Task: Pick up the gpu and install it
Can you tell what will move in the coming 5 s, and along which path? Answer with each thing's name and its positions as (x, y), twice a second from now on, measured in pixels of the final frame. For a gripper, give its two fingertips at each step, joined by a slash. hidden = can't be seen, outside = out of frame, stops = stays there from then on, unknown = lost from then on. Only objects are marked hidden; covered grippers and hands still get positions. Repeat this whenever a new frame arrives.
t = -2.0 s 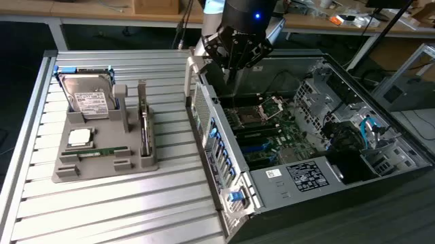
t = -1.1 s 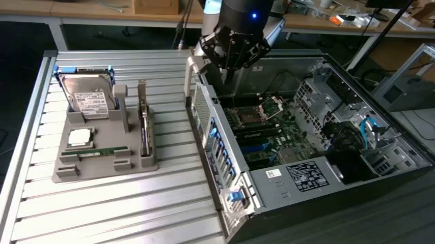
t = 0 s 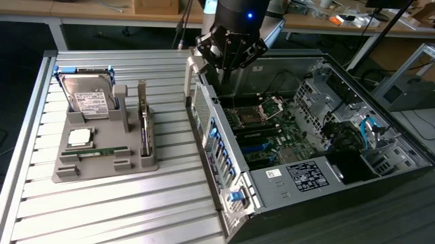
gripper: (231, 74)/(231, 74) (230, 74)/(230, 74) (229, 74)/(228, 74) (228, 74)/(228, 74) (227, 74)/(227, 74) (226, 74)/(226, 74) (225, 74)/(224, 74) (224, 74)/(224, 74) stops

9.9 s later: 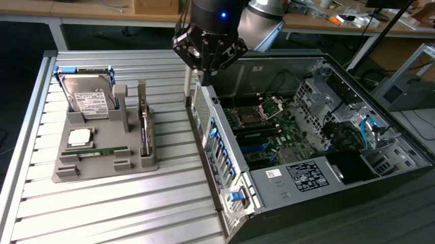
gripper: (213, 76)/(213, 76) (212, 76)/(212, 76) (211, 76)/(211, 76) (209, 76)/(209, 76) (209, 76)/(209, 76) (208, 76)/(208, 76) (207, 76)/(207, 76) (204, 76)/(204, 76) (202, 77)/(202, 77) stops

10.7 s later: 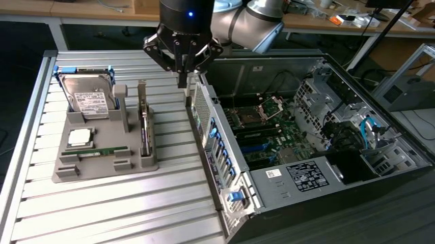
gripper: (192, 78)/(192, 78) (190, 78)/(190, 78) (188, 78)/(188, 78) (186, 78)/(186, 78) (184, 78)/(184, 78) (183, 78)/(183, 78) (183, 79)/(182, 79) (182, 79)/(182, 79) (181, 79)/(181, 79) stops

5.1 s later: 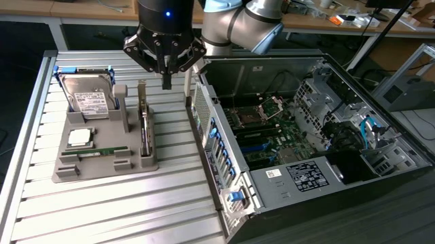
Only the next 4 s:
gripper: (178, 79)/(178, 79) (176, 79)/(176, 79) (175, 79)/(174, 79) (172, 80)/(172, 80) (171, 80)/(171, 80) (169, 80)/(169, 80) stops

